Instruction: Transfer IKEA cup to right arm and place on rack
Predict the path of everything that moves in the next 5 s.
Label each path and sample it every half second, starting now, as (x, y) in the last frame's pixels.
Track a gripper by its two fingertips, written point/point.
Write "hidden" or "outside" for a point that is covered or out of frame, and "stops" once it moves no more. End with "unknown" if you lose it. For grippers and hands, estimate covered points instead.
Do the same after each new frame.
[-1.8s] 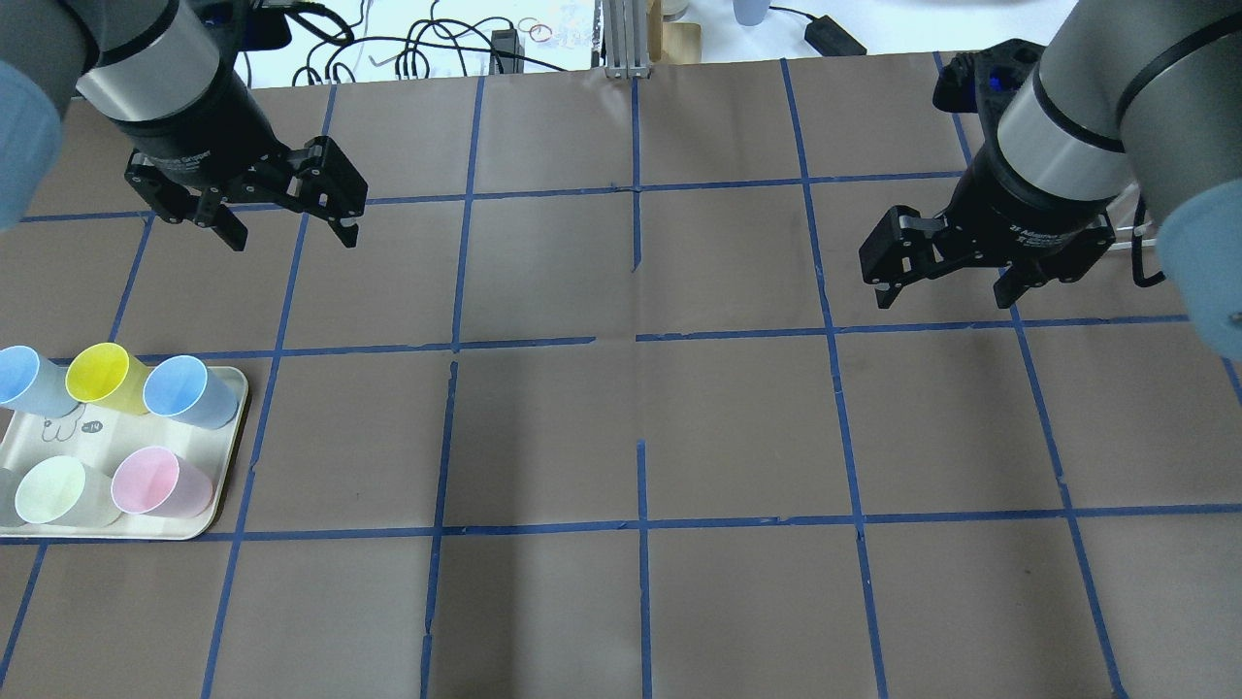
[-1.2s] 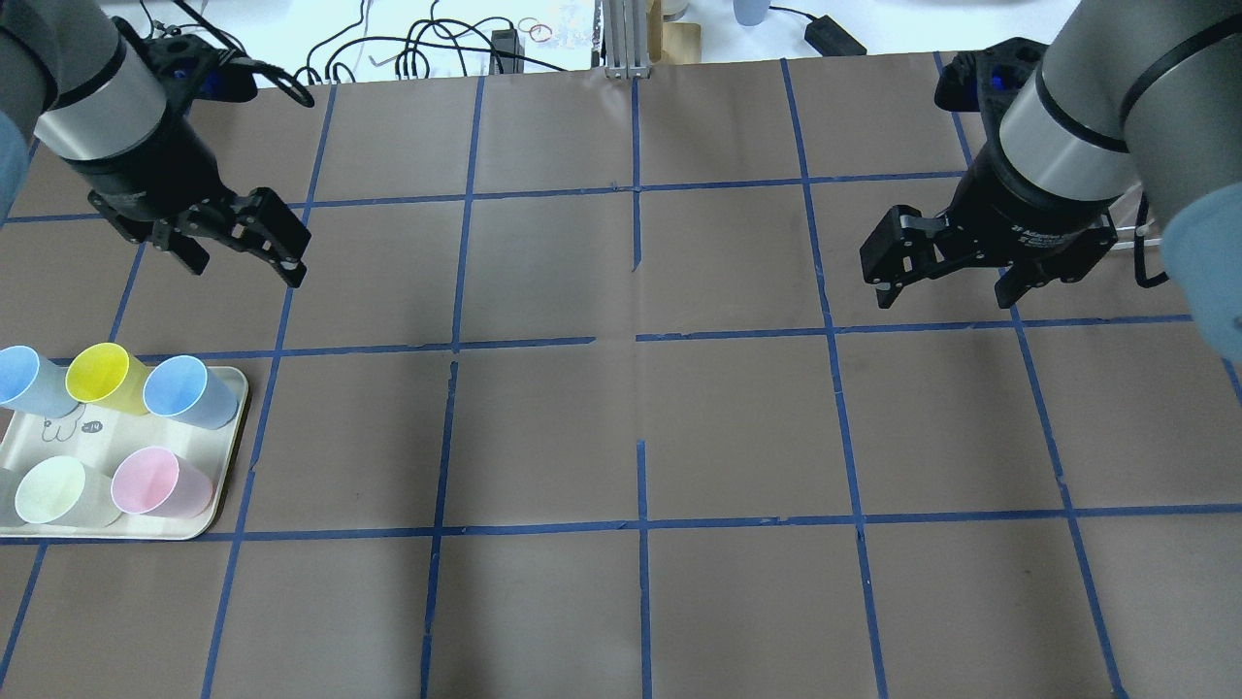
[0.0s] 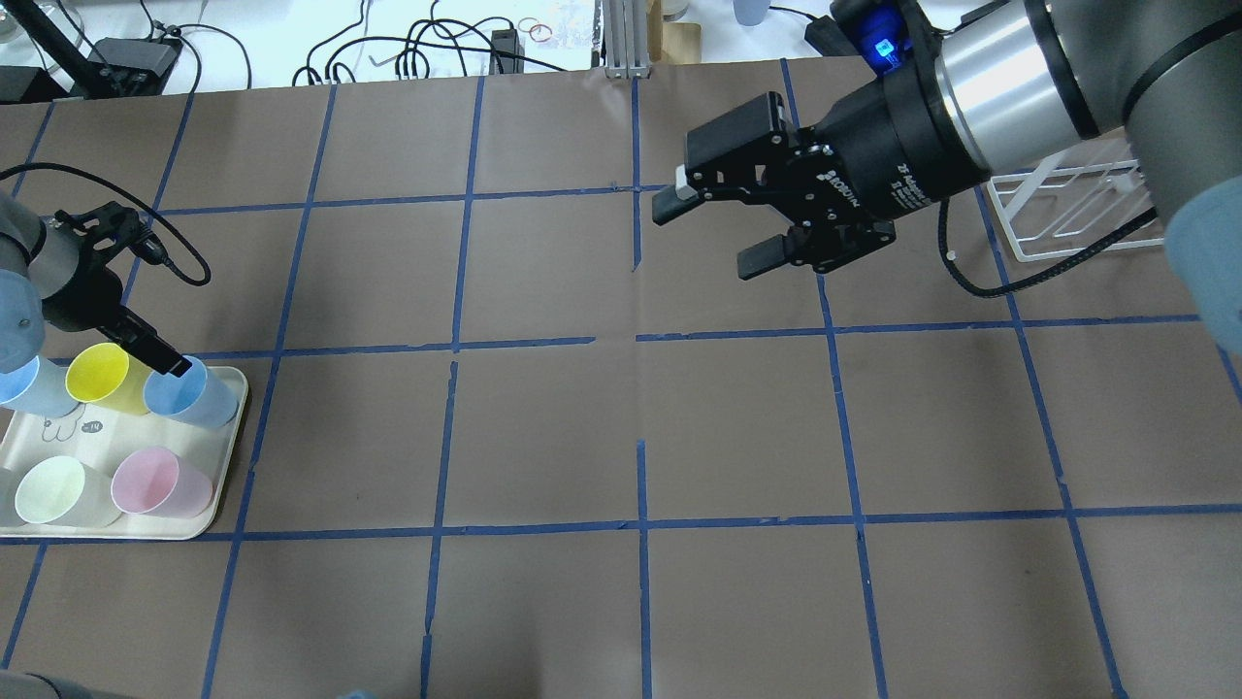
light blue plastic cup: (190, 392) (190, 392) (190, 392) (192, 391) (196, 389) (226, 366) (283, 337) (381, 312) (483, 287) (532, 267) (538, 258)
robot's left gripper: (136, 328)/(180, 367) (139, 335)/(179, 370) (153, 348)/(188, 380) (167, 362)/(183, 377) (176, 374)/(177, 375) (175, 346)/(176, 347) (262, 331)/(263, 331) (380, 320)/(380, 319) (475, 304)/(476, 303) (519, 288)/(519, 287) (526, 280)/(526, 278)
robot's right gripper: (661, 216)/(738, 269) (627, 167)/(672, 247) (645, 143)/(655, 236) (643, 143)/(645, 238) stops

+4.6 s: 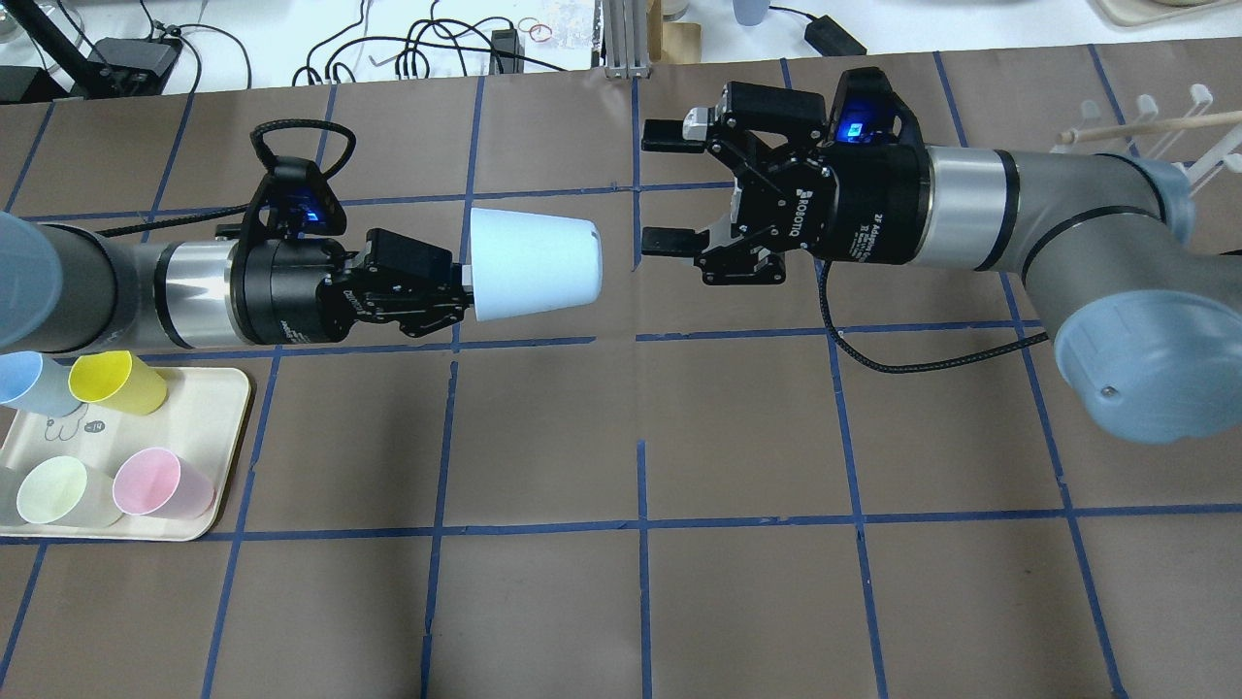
light blue plastic cup: (534, 264) (539, 257) (562, 251) (587, 245) (596, 240) (596, 239) (595, 239) (593, 240) (594, 239) (623, 214) (711, 177)
robot's left gripper: (521, 286)/(521, 285) (527, 280)/(527, 279) (569, 269)/(568, 268) (578, 268)/(578, 267) (579, 265)/(579, 263) (580, 264)/(580, 262) (579, 264)/(579, 263) (579, 264)/(579, 262) (578, 265)/(577, 260) (559, 286)/(548, 228) (529, 288)/(528, 208)
robot's right gripper: (642, 140)/(641, 237) (643, 142)/(642, 239) (638, 159)/(640, 256) (627, 180)/(636, 276) (624, 185)/(634, 286) (623, 186)/(632, 289) (622, 182)/(631, 285) (616, 189)/(625, 280) (614, 194)/(621, 273) (624, 175)/(630, 255) (727, 130)/(729, 210)

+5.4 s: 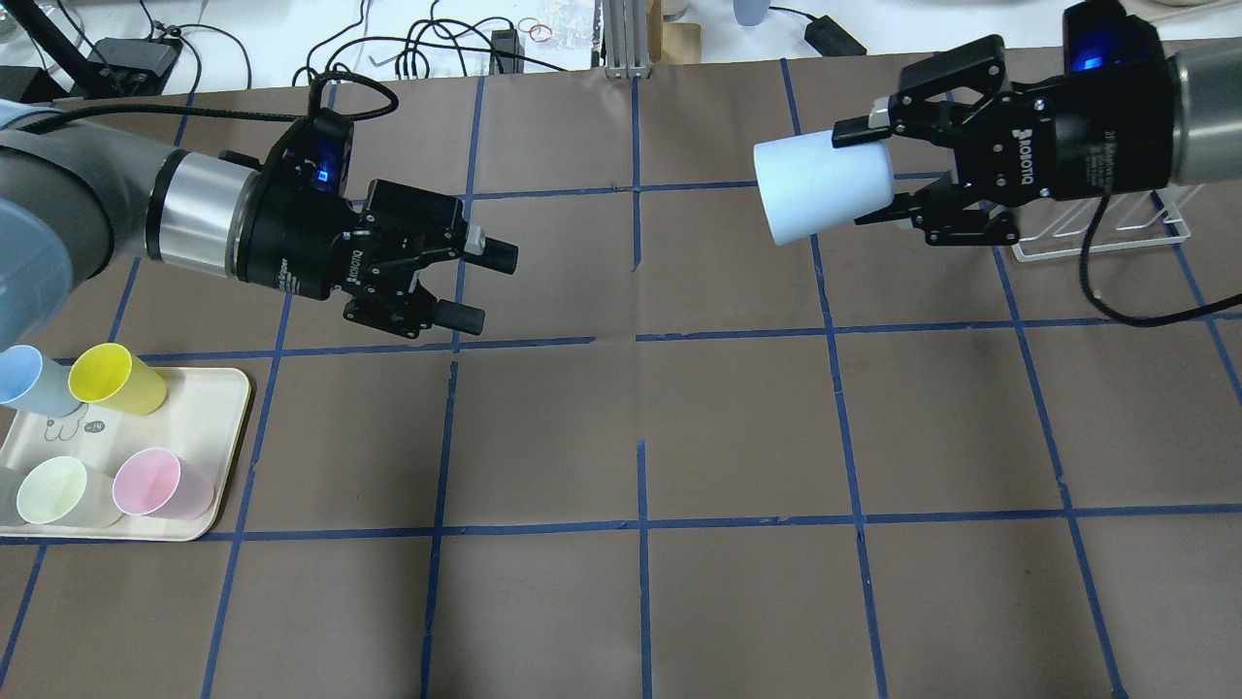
light blue plastic cup: (823, 184) (954, 235) (1083, 220) (1140, 181) (1153, 167) (1146, 167) (1136, 177) (1129, 195) (1120, 207) (1114, 209) (1108, 211)
robot's left gripper: (488, 321)/(518, 263) (412, 328)/(471, 308) (342, 289)/(424, 294) (280, 235)/(374, 251) (269, 242)/(365, 261) (243, 238)/(337, 246) (256, 247)/(352, 253) (267, 253)/(364, 260) (262, 271)/(360, 278) stops
robot's right gripper: (829, 142)/(847, 210) (951, 217)/(1002, 239) (1070, 209)/(1127, 198) (1129, 179)/(1183, 159) (1141, 163)/(1194, 142) (1134, 163)/(1185, 142) (1124, 170)/(1173, 150) (1116, 190)/(1164, 171) (1109, 205)/(1154, 187) (1101, 209)/(1147, 192) (1112, 202)/(1180, 176)

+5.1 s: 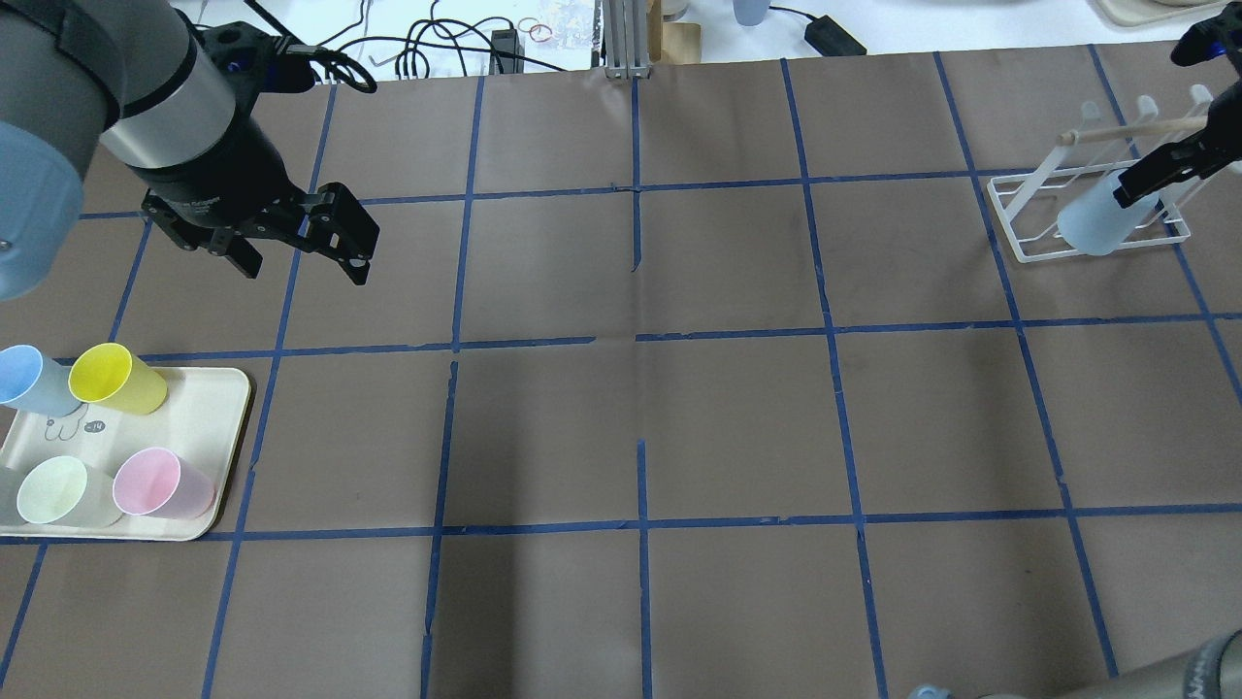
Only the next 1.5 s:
robot's right gripper: (1120, 199)/(1192, 174) (1082, 207)/(1176, 206) (935, 245)/(1042, 251) (862, 306)/(972, 306)

